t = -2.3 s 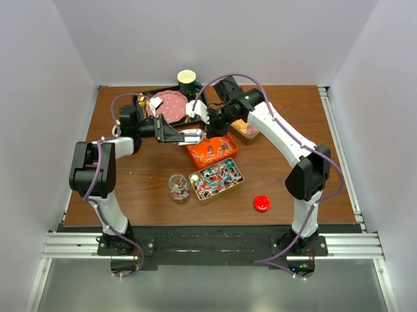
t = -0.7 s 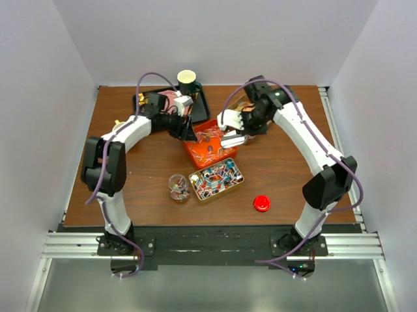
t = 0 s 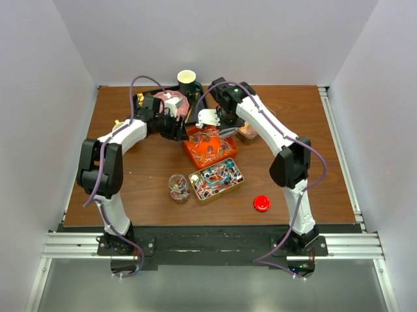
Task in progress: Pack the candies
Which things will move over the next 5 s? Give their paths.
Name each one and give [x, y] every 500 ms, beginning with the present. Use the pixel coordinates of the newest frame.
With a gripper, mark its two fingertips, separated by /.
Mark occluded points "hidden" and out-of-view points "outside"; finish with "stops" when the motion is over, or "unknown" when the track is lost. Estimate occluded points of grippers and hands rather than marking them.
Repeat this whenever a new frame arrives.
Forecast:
metal scoop: [229, 131] [214, 134] [207, 135] [214, 134] [219, 132] [219, 134] [219, 133] [220, 134] [219, 137] [211, 141] [204, 142]
robot's left gripper: [178, 135]/[188, 139] [170, 145]/[180, 146] [171, 147]/[181, 147] [172, 149]/[181, 149] [174, 149]/[183, 148] [176, 148]/[184, 147] stops
robot's right gripper: [239, 125]/[239, 124] [233, 128]/[232, 126] [229, 129]/[229, 127] [230, 128]/[229, 127] [235, 126]/[235, 124] [232, 132]/[232, 131] [233, 129]/[233, 127] [237, 132]/[237, 130] [237, 136]/[237, 134] [228, 139]/[228, 137] [221, 144]/[221, 142]

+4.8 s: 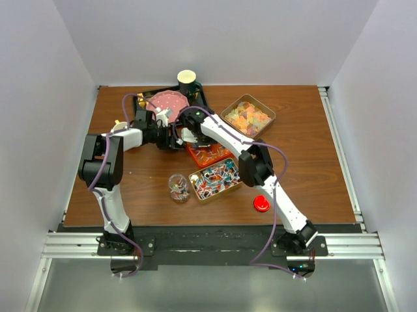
metal scoop: [204, 142] [203, 141] [202, 139] [201, 140] [198, 152] [195, 163] [192, 172] [187, 176] [184, 177] stops
robot's left gripper: [178, 148]/[185, 148] [179, 149]/[186, 150] [173, 159]/[181, 160] [171, 149]/[178, 151] [170, 136]/[178, 141] [162, 135]/[170, 139] stops
robot's right gripper: [221, 141]/[221, 139] [217, 145]/[217, 144] [213, 143]/[214, 142] [218, 142]/[219, 141] [223, 143]/[222, 141] [216, 150]/[215, 148] [214, 151]/[212, 150] stops

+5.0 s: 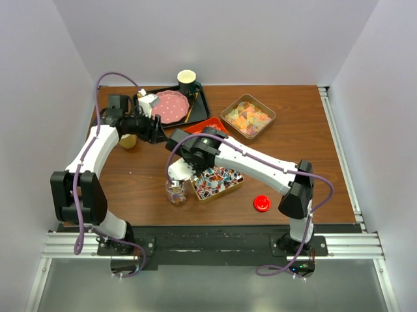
metal scoop: [182, 176] [208, 158] [238, 130] [238, 129] [237, 128] [235, 126] [252, 111] [269, 111] [274, 114] [273, 110] [271, 106]
orange tin of lollipops: [208, 142] [210, 142] [212, 142] [212, 142] [207, 143] [184, 149] stops
tin of gummy candies: [248, 118] [248, 118] [248, 118] [248, 118] [248, 118] [248, 118] [248, 118] [248, 118] [249, 118] [245, 121] [237, 127]
robot's left gripper: [159, 135]/[168, 139] [173, 136]/[183, 139] [176, 144]/[185, 147] [182, 136]/[193, 138] [172, 142]/[184, 145] [150, 142]/[161, 145] [183, 96]/[196, 100] [215, 105]/[229, 108] [219, 114]/[233, 119] [218, 118]/[226, 122] [211, 124]/[214, 128]
robot's right gripper: [211, 153]/[210, 151] [243, 140]/[242, 138] [259, 131]/[260, 130] [259, 131]/[260, 129] [259, 130]/[259, 128] [256, 128]/[256, 127] [272, 115]/[273, 114] [290, 120]/[291, 118] [292, 124]/[293, 123] [291, 118]/[292, 117] [289, 115]/[290, 114]

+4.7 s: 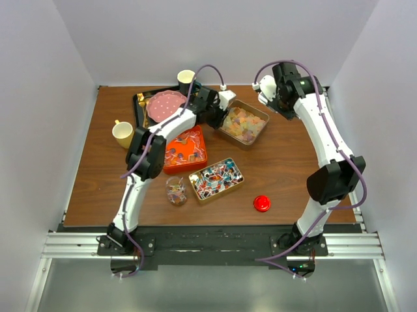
metal scoop: [273, 106] [269, 107] [269, 111] [265, 118] [248, 133] [228, 141] [223, 139] stops
tin of gummy candies: [242, 123] [231, 130] [227, 139] [225, 146] stops
robot's left gripper: [216, 120]/[222, 125] [206, 126]/[207, 129] [211, 123]/[211, 123] [207, 129]/[207, 133] [201, 104]/[211, 115] [208, 132]/[210, 134] [211, 133]/[212, 134] [211, 137]/[211, 137] stops
robot's right gripper: [291, 116]/[292, 114] [288, 116]/[289, 114] [287, 119]/[288, 118] [286, 127]/[287, 125] [271, 142]/[272, 140] [252, 145]/[252, 143] [243, 138]/[243, 136] [238, 142]/[238, 136] [242, 151]/[244, 138] [235, 149]/[236, 141] [232, 146]/[232, 140]

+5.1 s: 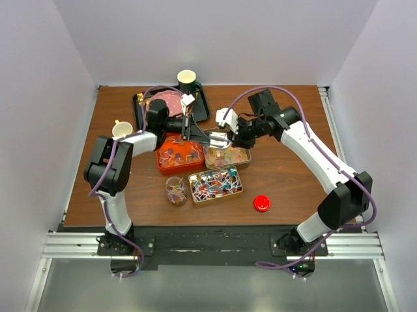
metal scoop: [223, 140] [222, 141] [233, 135] [240, 134] [234, 138] [231, 140] [233, 140] [235, 140] [234, 143] [233, 146] [232, 150]
robot's left gripper: [211, 140]/[211, 140] [211, 140]/[211, 140] [194, 144]/[200, 146] [188, 156]/[195, 160] [187, 160]/[194, 165] [188, 160]/[194, 165] [189, 161]/[195, 166] [190, 164]/[196, 168] stops
robot's right gripper: [232, 146]/[232, 141] [234, 143]/[234, 141] [246, 129]/[246, 128] [251, 125]/[251, 124] [246, 128]/[245, 127] [240, 133]/[239, 131] [247, 130]/[246, 129] [246, 130]/[245, 129] [247, 131]/[247, 130] [250, 134]/[249, 133] [248, 138]/[247, 137]

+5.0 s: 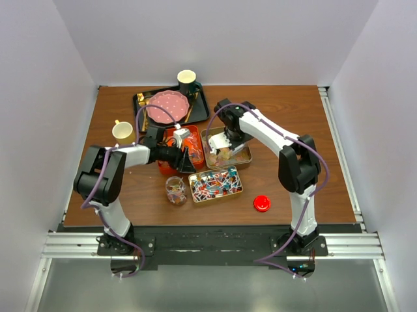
metal scoop: [232, 150] [227, 153] [222, 156] [220, 157] [221, 156] [224, 157] [227, 151] [210, 156] [195, 165] [185, 171] [182, 178]
robot's left gripper: [191, 167]/[196, 170] [192, 167]/[197, 171] [194, 164]/[198, 167] [196, 161]/[199, 163] [194, 146]/[196, 149] [187, 145]/[190, 148] [182, 144]/[186, 149] [155, 134]/[168, 140] [134, 133]/[154, 140] stops
robot's right gripper: [248, 139]/[247, 138] [236, 149]/[235, 148] [235, 157]/[234, 156] [234, 158]/[233, 157] [236, 157]/[235, 156] [238, 159]/[238, 158] [241, 155]/[241, 154] [228, 154]/[227, 152] [208, 157]/[208, 156] [203, 160]/[202, 159] [207, 162]/[207, 161]

